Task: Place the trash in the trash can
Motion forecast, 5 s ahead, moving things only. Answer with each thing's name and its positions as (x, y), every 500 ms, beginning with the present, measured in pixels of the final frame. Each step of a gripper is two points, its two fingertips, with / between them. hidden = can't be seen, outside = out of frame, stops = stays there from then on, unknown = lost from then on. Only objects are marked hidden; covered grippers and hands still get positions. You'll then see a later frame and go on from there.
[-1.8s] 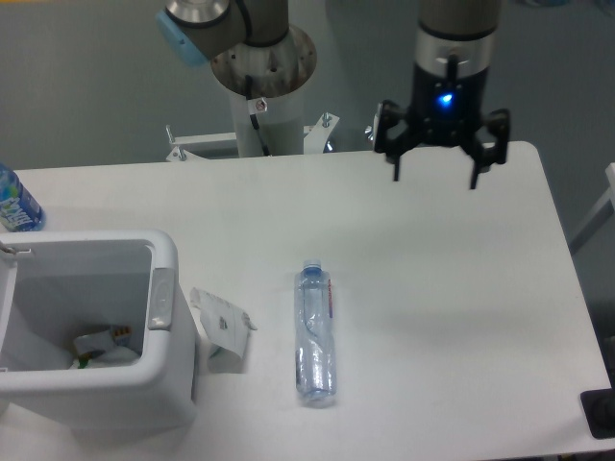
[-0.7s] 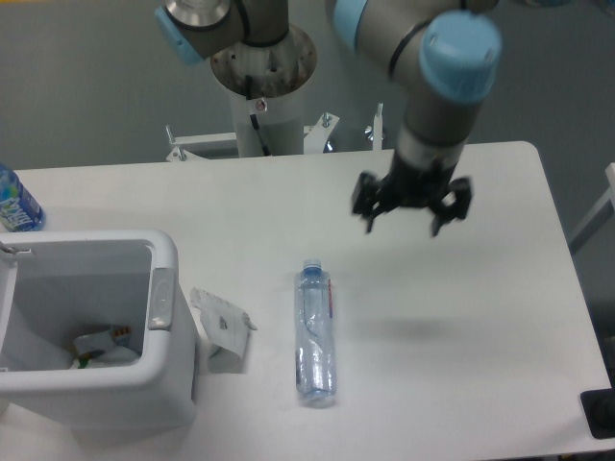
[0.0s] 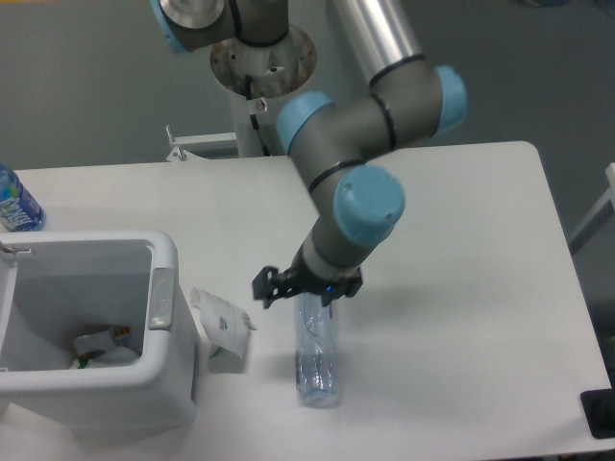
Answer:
white crumpled wrapper: (222, 328) (222, 328) (222, 328) (222, 328) (222, 328) (222, 328) (222, 328) (222, 328) (223, 324) (226, 319) (231, 317)
gripper: (317, 304)/(264, 308) (301, 341)/(248, 348) (296, 348)/(244, 361) (289, 354)/(239, 369) (286, 353)/(236, 367) (284, 351)/(235, 366) (279, 347)/(230, 361) (277, 344)/(230, 358) (265, 345)/(239, 352) (265, 337)/(257, 339) (264, 333)/(264, 333)

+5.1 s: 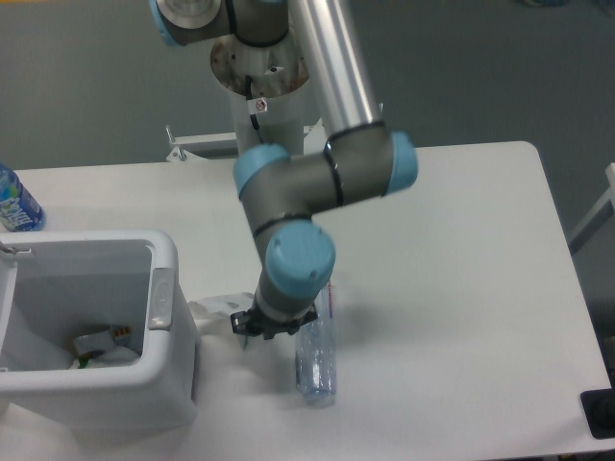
white crumpled wrapper: (233, 317) (258, 328) (199, 310) (111, 305) (113, 347) (119, 338) stops
gripper: (272, 333)/(272, 333) (310, 350)/(310, 350) (305, 314)/(305, 314) (111, 301)/(111, 301) (148, 290)/(61, 273) (348, 316)/(276, 326) (398, 342)/(335, 347) (385, 365)/(329, 365) (351, 371)/(298, 370) (347, 373)/(298, 372) (334, 374)/(306, 373)

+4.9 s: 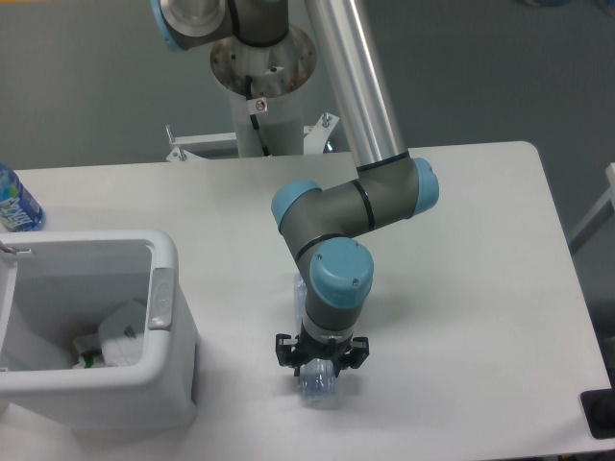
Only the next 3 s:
clear plastic bottle: (315, 334) (340, 349) (361, 364) (204, 341) (86, 323) (106, 328) (106, 342)
gripper: (334, 374)/(307, 374) (365, 378)/(333, 378) (402, 396)/(356, 397) (215, 362)/(154, 352) (87, 362)/(21, 344) (84, 345)/outside (301, 339)/(210, 331)

